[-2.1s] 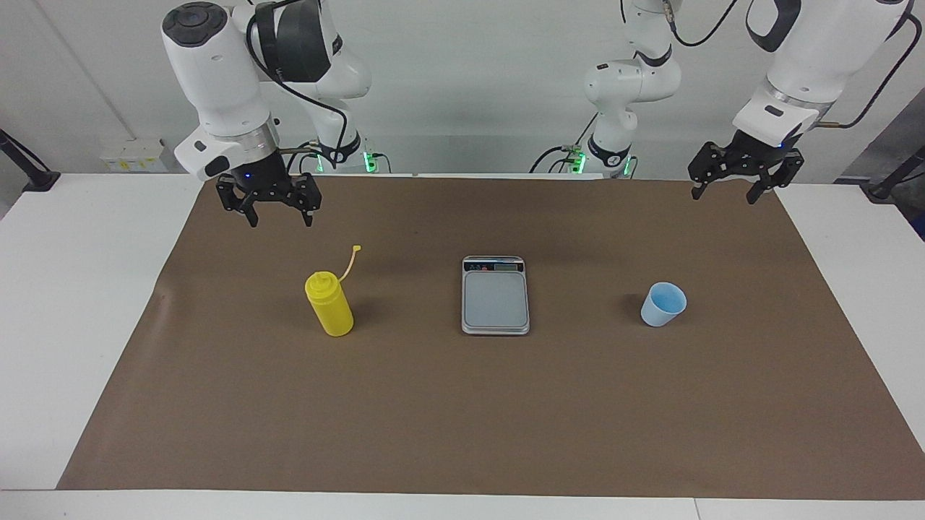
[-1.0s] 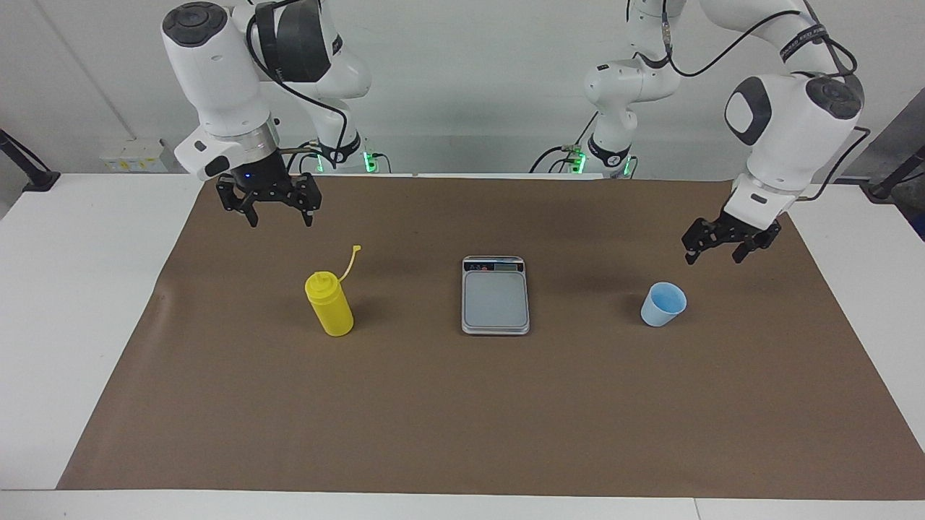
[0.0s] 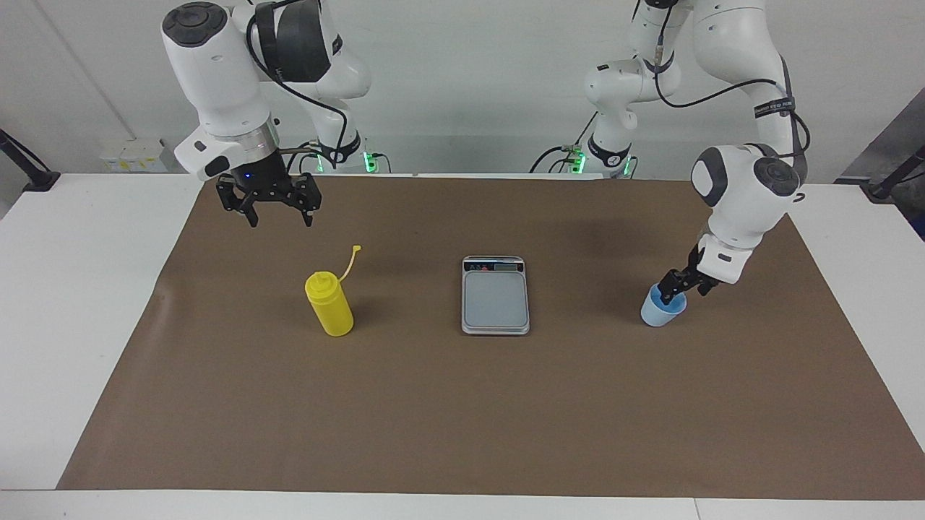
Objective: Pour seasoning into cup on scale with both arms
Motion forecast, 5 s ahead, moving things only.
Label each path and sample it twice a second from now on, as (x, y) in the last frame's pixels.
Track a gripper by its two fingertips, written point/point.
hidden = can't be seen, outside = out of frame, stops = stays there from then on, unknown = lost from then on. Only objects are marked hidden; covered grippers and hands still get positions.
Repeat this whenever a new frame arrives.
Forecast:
light blue cup: (663, 303) (663, 304) (663, 305) (667, 304) (609, 289) (530, 279) (502, 286) (499, 290) stops
robot's left gripper: (668, 302)/(702, 293) (662, 306)/(694, 297) (674, 305)/(677, 304) (685, 295)/(687, 294) (609, 281)/(610, 280) (544, 276)/(545, 275) (516, 289)/(517, 289) (513, 292)/(515, 292) (507, 293)/(514, 293) (525, 292)/(564, 286) (592, 272)/(638, 270)

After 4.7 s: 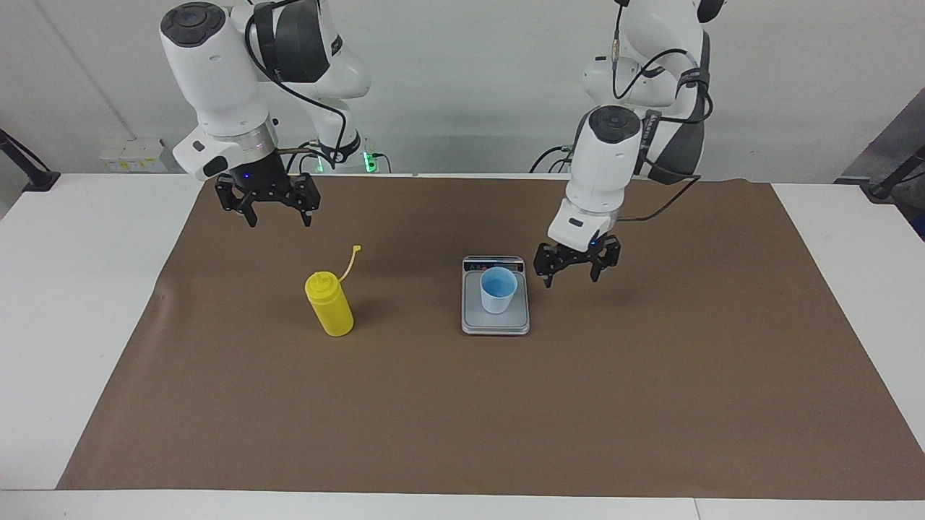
robot's left gripper: (555, 284)/(598, 278) (621, 263)/(669, 262) (668, 237)/(717, 238) (690, 212)/(742, 215) (685, 211)/(737, 215) (701, 206)/(753, 209) stops
robot's right gripper: (255, 223)/(306, 223) (245, 222)/(295, 223) (234, 219)/(284, 221) (256, 218)/(305, 217) (258, 247)/(300, 225) (268, 262)/(296, 229) (286, 286)/(308, 252) (300, 306)/(323, 272) (321, 313)/(346, 280) (320, 319)/(348, 288) (334, 323)/(355, 303)

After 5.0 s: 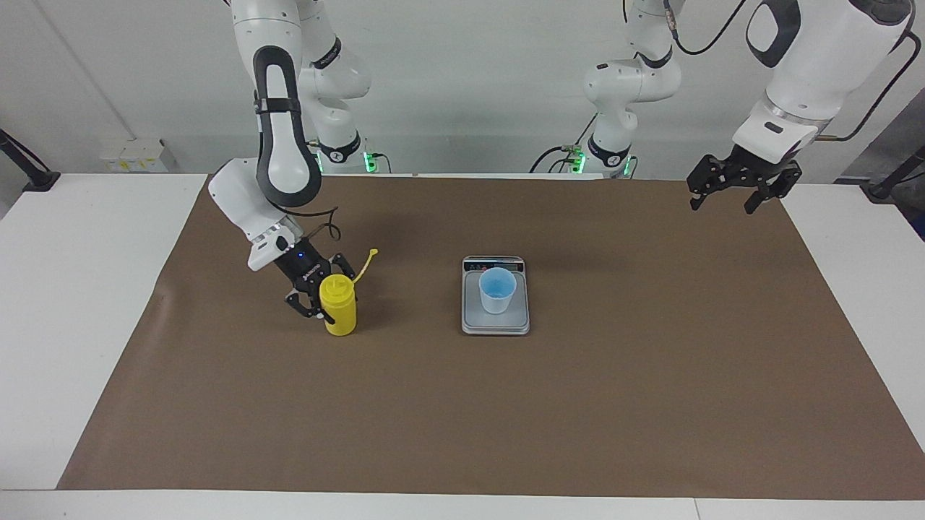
yellow squeeze bottle: (338, 303) (348, 302) (365, 294) (390, 274) (410, 273) (423, 272) (429, 275) (434, 270) (431, 262) (427, 270) (424, 279)
robot's right gripper: (334, 323)/(355, 303) (350, 322)/(368, 303) (356, 310)/(370, 292) (385, 292)/(396, 274) (404, 291)/(411, 273) (423, 286)/(428, 269) (422, 292)/(426, 275) (430, 291)/(432, 273) (428, 273)/(430, 257) (420, 287)/(423, 270) (419, 295)/(422, 278)

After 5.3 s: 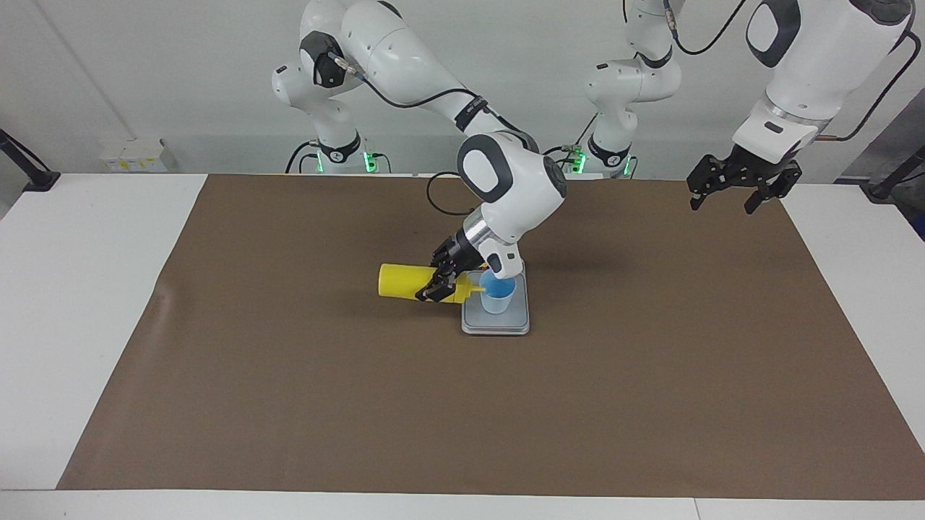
yellow squeeze bottle: (425, 283) (430, 284) (431, 282) (413, 275) (386, 268) (383, 275) (366, 279) (357, 278) (355, 278) stops
robot's right gripper: (421, 302)/(424, 285) (425, 300)/(427, 283) (426, 298)/(427, 280) (412, 292)/(417, 273) (382, 284)/(391, 265) (377, 292)/(390, 273) (359, 298)/(372, 278) (352, 297)/(364, 278) (354, 295)/(367, 278) (344, 297)/(368, 268) (324, 295)/(348, 266)

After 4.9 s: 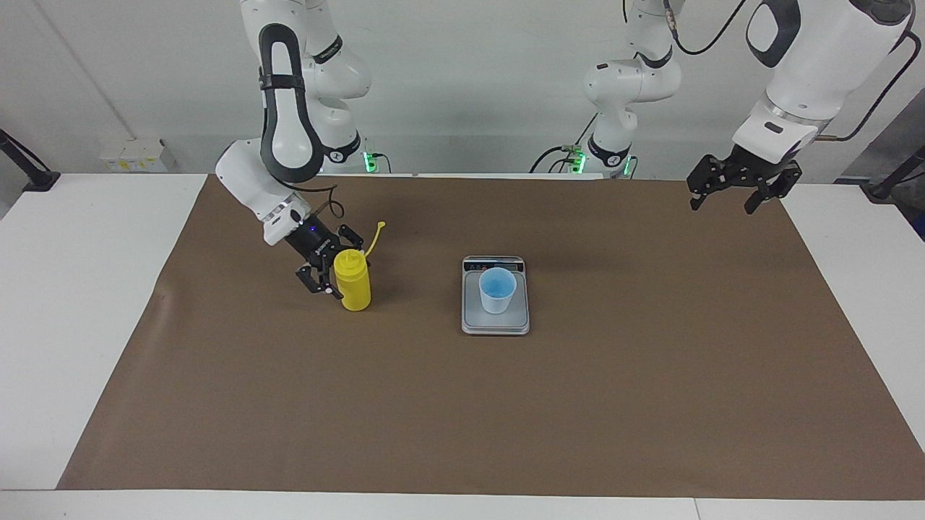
robot's right gripper: (331, 296)/(355, 267) (298, 288)/(319, 258) (269, 278)/(292, 248) (270, 242)/(300, 211) (301, 218)/(343, 196) (312, 192)/(361, 185) (270, 192)/(321, 192) (262, 194)/(312, 196) (247, 193)/(297, 198) (248, 195)/(298, 199) (255, 190)/(306, 194)

